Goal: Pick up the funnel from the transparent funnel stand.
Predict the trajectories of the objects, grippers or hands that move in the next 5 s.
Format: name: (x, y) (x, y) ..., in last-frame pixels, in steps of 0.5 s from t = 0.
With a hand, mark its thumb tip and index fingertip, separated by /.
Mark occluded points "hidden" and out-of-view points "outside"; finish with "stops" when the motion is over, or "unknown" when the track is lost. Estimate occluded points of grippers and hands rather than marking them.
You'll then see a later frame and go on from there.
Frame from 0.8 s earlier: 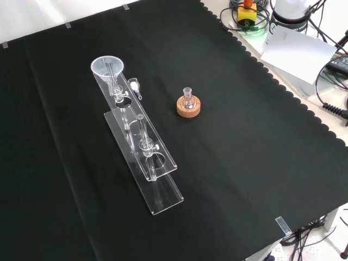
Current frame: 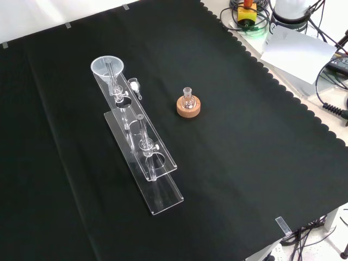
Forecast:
white and black robot hand: outside outside outside (132, 13)/(101, 9) (127, 26)/(89, 21) (126, 46)/(81, 40) (129, 59)/(80, 56) (131, 64)/(80, 63) (131, 69)/(80, 69) (132, 70)/(80, 72) (132, 71)/(80, 72)

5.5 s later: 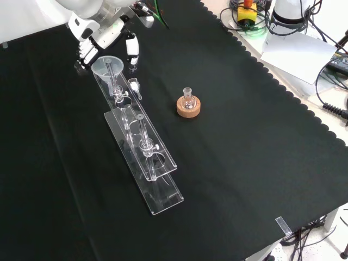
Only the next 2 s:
translucent plastic funnel: (108, 70) (108, 70) (108, 70) (111, 53) (115, 36)
white and black robot hand: (132, 72)/(80, 73) (132, 75)/(80, 78) (128, 72)/(85, 77) (132, 57)/(87, 58) (136, 42)/(89, 40)

